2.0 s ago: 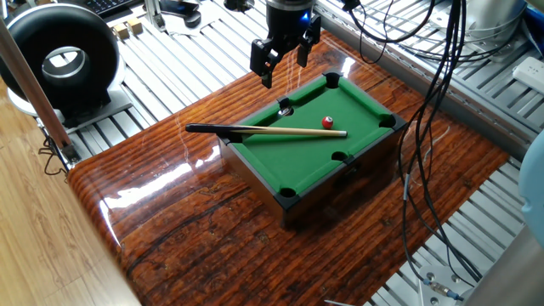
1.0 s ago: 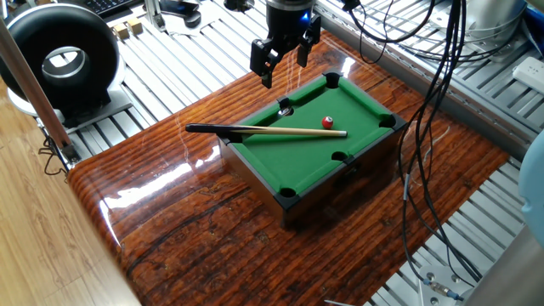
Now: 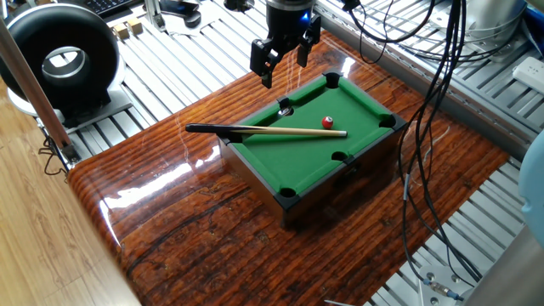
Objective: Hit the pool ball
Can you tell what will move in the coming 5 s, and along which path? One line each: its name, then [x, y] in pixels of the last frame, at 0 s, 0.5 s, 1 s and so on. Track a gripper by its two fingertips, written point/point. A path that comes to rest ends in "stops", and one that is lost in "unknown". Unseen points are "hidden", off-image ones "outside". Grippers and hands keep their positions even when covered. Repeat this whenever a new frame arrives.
gripper: [268, 84]/[300, 66] [268, 84]/[300, 66] [281, 81]/[282, 81] [275, 85]/[275, 84] [266, 87]/[267, 87] [246, 97]/[246, 97] [240, 100]/[240, 100] [243, 103]/[243, 103] stops

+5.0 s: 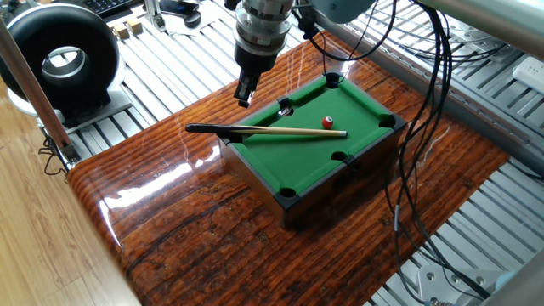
gripper: [243, 105]/[243, 105] [254, 109]/[256, 106] [230, 119]/[241, 97] [214, 118]/[222, 99] [213, 126]/[219, 109] [214, 133]/[220, 117] [218, 134]/[224, 118] [219, 134]/[224, 117] [218, 134]/[224, 119] stops

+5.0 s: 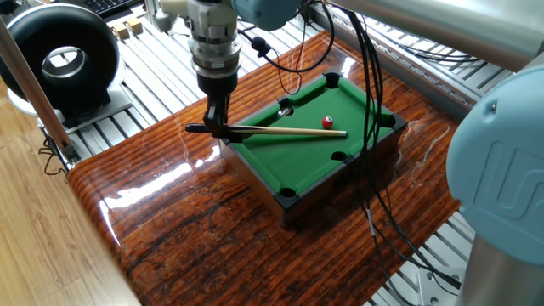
wooden pool cue with black handle: [265, 131] [265, 131] [265, 131] [266, 136] [265, 136] [264, 135] [266, 132] [267, 130] [272, 125] [282, 117] [288, 113]
gripper: [217, 136]/[222, 122] [214, 138]/[218, 123] [213, 137]/[217, 125] [214, 135]/[216, 128] [215, 131]/[216, 126] [213, 125]/[213, 125] [215, 125]/[215, 125] [216, 128]/[216, 127] [221, 125]/[221, 124] [229, 117]/[229, 117] [240, 114]/[240, 114]

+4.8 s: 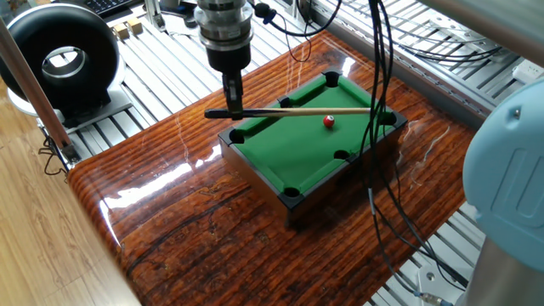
wooden pool cue with black handle: [288, 112] [288, 113] [274, 113] [244, 111] [232, 109] [231, 106] [235, 105] [238, 109] [240, 112] [242, 112] [256, 107]
gripper: [236, 115]/[236, 114] [236, 116]/[236, 116] [220, 116]/[220, 116] [189, 111]/[189, 111] [177, 103]/[177, 103] [180, 100]/[180, 100] [186, 100]/[186, 100] [188, 106]/[188, 106] [191, 109]/[191, 109] [192, 109]/[192, 109] [204, 108]/[204, 108]

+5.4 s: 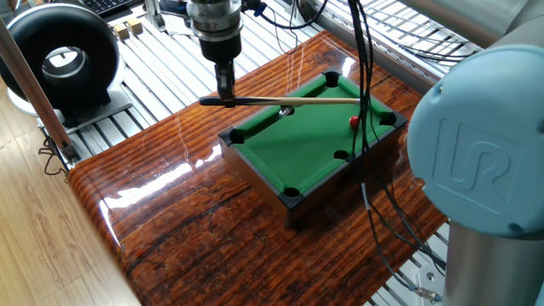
wooden pool cue with black handle: [279, 101] [271, 105] [266, 109] [267, 111] [283, 111] [281, 110] [280, 112] [285, 112] [292, 109] [299, 107] [286, 110]
red pool ball: [354, 122] [355, 122] [355, 122] [357, 123] [368, 123] [374, 122] [376, 122] hidden hidden hidden hidden
gripper: [230, 103]/[230, 102] [218, 104]/[218, 104] [216, 107]/[216, 107] [216, 108]/[216, 108] [234, 110]/[234, 110] [231, 109]/[231, 109] [229, 110]/[229, 110] [242, 117]/[242, 117] [254, 115]/[254, 115] [247, 111]/[247, 111] [233, 109]/[233, 109]

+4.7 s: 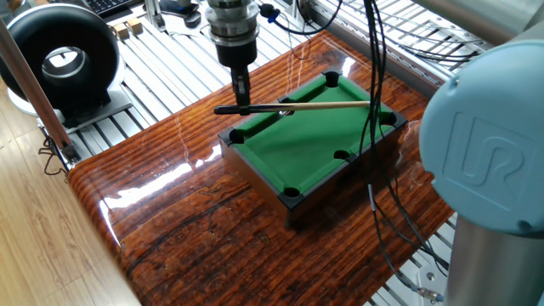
wooden pool cue with black handle: [292, 107] [281, 111] [276, 115] [272, 121] [268, 126] [268, 128] [269, 126] [271, 120] [274, 114] [283, 106] [299, 110]
gripper: [244, 111]/[244, 110] [233, 109]/[233, 109] [226, 117]/[226, 117] [221, 126]/[221, 125] [219, 129]/[219, 129] [219, 130]/[219, 129] [220, 129]/[220, 129] [222, 126]/[222, 125] [225, 118]/[225, 117] [233, 109]/[233, 108] [249, 107]/[249, 106]

